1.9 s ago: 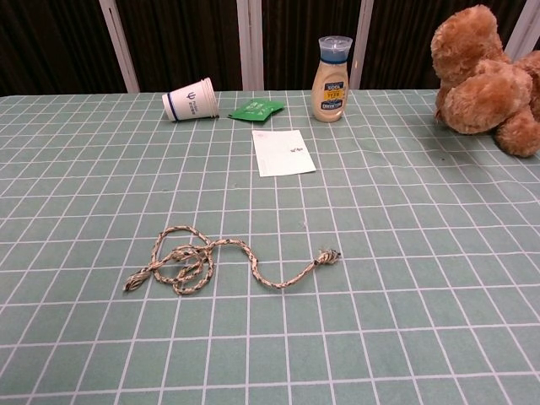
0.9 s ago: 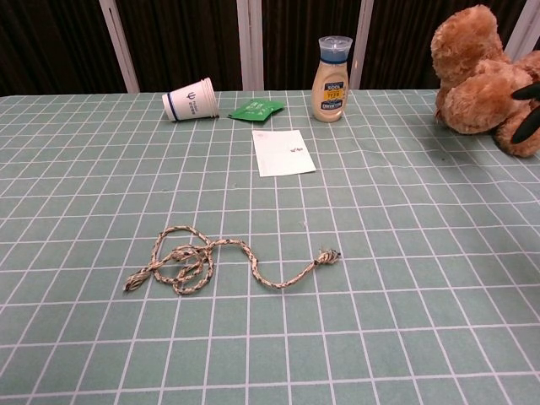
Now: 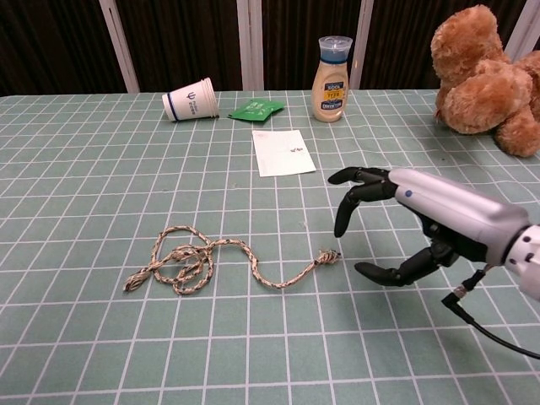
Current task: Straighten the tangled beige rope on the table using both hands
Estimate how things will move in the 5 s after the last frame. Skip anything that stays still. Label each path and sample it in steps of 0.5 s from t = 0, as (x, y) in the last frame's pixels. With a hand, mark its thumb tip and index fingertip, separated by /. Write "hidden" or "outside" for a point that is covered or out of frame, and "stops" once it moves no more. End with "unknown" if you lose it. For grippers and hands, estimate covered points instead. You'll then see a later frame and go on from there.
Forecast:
beige braided rope: (214, 261) (214, 261) (214, 261) (215, 261) (216, 262) (219, 260) (229, 253) (237, 251) (242, 251) (247, 250) (253, 249)
left robot hand: outside outside outside outside outside outside outside (46, 240)/(74, 197) (108, 262)/(124, 234) (145, 278)/(155, 256) (163, 283)/(170, 267)
right robot hand: (356, 267)/(338, 235) (316, 286)/(306, 262) (304, 283)/(301, 270) (302, 280)/(303, 273) (301, 282)/(302, 276) (311, 276)/(315, 270) (340, 234)/(344, 227) (356, 223)/(359, 217) (362, 224)/(365, 218) (366, 224)/(370, 218) (370, 221)/(374, 215)

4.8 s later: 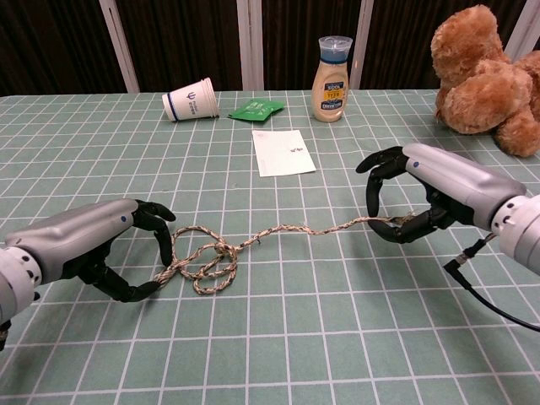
beige braided rope: (251, 250) (257, 249) (257, 249) (257, 247) (255, 234) (251, 192) (248, 203) (263, 207) (269, 192) (271, 193) (273, 222)
left robot hand: (159, 284)/(167, 264) (170, 281)/(175, 273) (163, 278)/(164, 271) (154, 267)/(154, 261) (128, 213)/(129, 208) (59, 159)/(62, 153) (8, 138)/(11, 133) outside outside outside (0, 211)/(0, 204)
right robot hand: (369, 222)/(373, 216) (372, 220)/(376, 214) (375, 219)/(379, 213) (377, 218)/(381, 212) (393, 207)/(397, 201) (433, 186)/(437, 180) (484, 170)/(489, 164) (528, 163)/(532, 156) outside outside outside

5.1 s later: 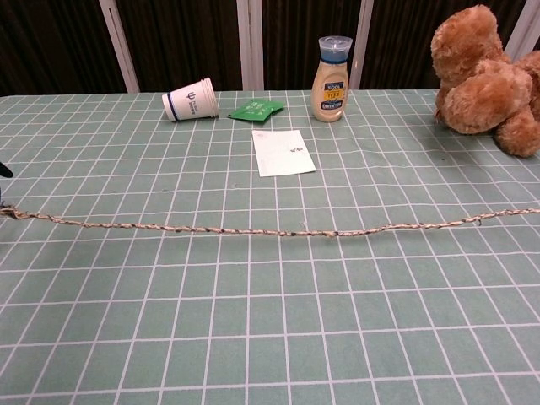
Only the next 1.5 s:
beige braided rope: (273, 230) (277, 237) stops
left robot hand: (0, 211)/(0, 204) (0, 240)/(0, 219) outside outside

